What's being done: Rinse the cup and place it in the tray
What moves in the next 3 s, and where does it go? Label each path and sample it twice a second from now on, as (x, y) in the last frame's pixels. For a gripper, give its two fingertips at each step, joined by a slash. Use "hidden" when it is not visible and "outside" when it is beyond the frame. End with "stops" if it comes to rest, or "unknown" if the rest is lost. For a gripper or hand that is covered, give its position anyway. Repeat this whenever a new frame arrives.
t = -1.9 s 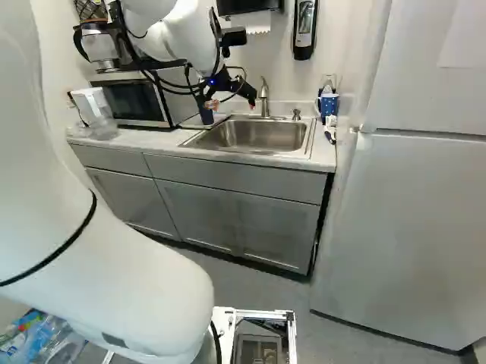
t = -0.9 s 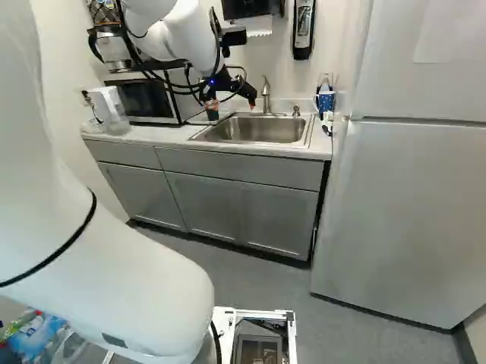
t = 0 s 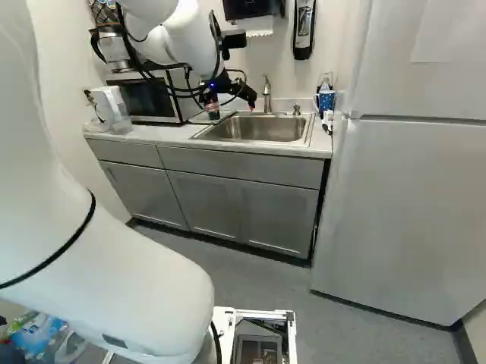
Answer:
black robot gripper with orange tips: (207, 107)/(251, 111) (208, 115)/(251, 118) (208, 122)/(250, 125) (206, 134)/(249, 137) (204, 146)/(247, 150) (201, 158)/(245, 162) (200, 166)/(243, 171)

